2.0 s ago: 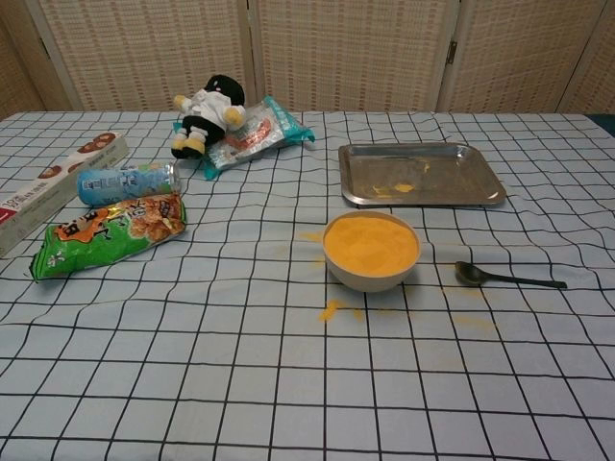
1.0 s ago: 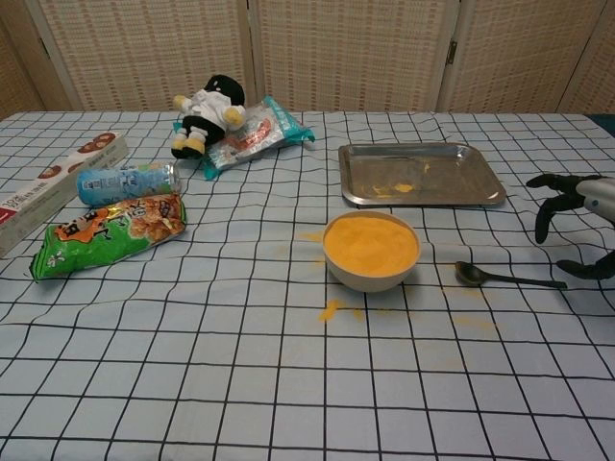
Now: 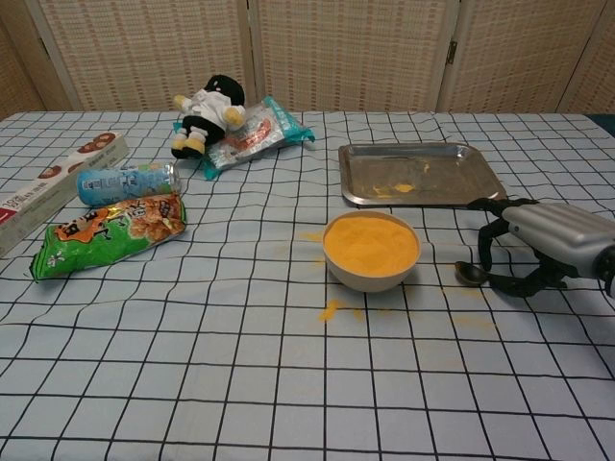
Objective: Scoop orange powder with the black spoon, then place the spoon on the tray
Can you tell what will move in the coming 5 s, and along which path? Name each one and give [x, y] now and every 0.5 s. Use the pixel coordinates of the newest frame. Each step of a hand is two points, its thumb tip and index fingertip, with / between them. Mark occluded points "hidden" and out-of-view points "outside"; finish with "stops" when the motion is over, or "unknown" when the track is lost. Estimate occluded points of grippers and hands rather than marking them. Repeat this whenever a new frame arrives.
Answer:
black spoon: [504, 278] [504, 274] [505, 230] [408, 214] [378, 226] [378, 226] [378, 226] [378, 226] [374, 219] [377, 217] [393, 234]
right robot hand: [490, 279]/[486, 269] [489, 279]/[487, 272] [491, 233]/[488, 226] [398, 220]/[394, 213] [391, 229]/[374, 209] [428, 206]/[416, 195] [429, 208]/[419, 200] [424, 207]/[418, 202] [423, 210]/[419, 205] [430, 203]/[426, 199] [446, 210]/[442, 207]

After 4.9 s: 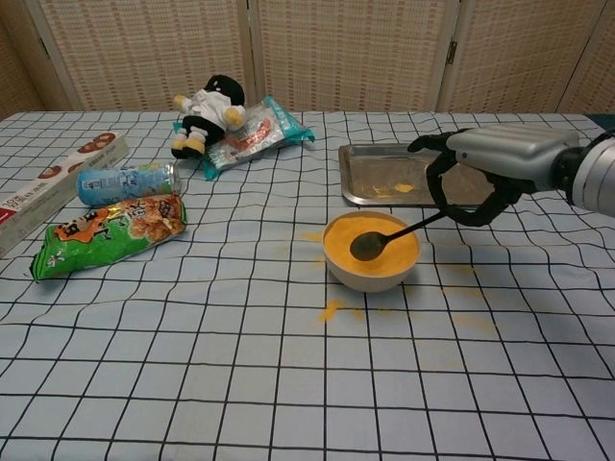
black spoon: [394, 235] [390, 230] [389, 226] [386, 237] [378, 230] [378, 216] [383, 221] [386, 225] [390, 210] [392, 229] [392, 238]
right robot hand: [448, 211]/[443, 208] [441, 206]/[436, 204] [445, 203]/[440, 200] [438, 213]/[432, 211] [431, 208]/[426, 205] [431, 198]/[426, 194] [436, 205]/[431, 201] [441, 208]/[435, 205] [443, 195]/[438, 192] [446, 210]/[440, 207] [448, 215]/[442, 212]

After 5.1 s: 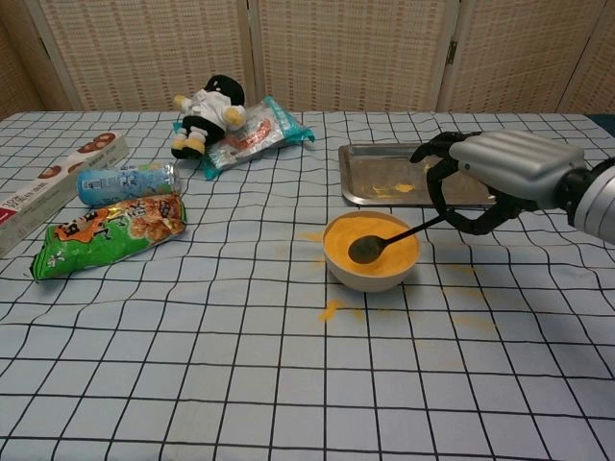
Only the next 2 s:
black spoon: [392, 239] [386, 230] [380, 224] [407, 179] [415, 172]
right robot hand: [448, 215]/[442, 212] [438, 208]/[432, 205] [434, 206]/[428, 203] [459, 173]/[454, 168] [462, 163]/[453, 147]

